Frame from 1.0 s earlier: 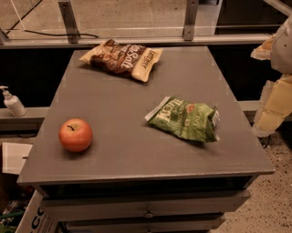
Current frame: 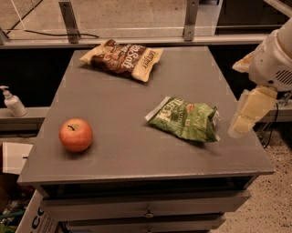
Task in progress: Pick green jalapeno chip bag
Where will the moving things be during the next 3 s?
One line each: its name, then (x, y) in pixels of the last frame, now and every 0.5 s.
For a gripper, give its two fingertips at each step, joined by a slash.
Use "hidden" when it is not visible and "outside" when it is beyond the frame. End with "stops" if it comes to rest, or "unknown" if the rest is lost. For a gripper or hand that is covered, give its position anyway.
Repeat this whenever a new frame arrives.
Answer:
green jalapeno chip bag: (184, 119) (184, 119) (184, 119) (182, 116) (181, 113) (181, 110) (185, 110)
robot gripper: (233, 67)/(233, 135) (220, 75)/(217, 136) (208, 85)/(205, 141) (204, 93)/(201, 133) (200, 100)/(197, 125) (199, 105)/(196, 119) (204, 102)/(201, 114)

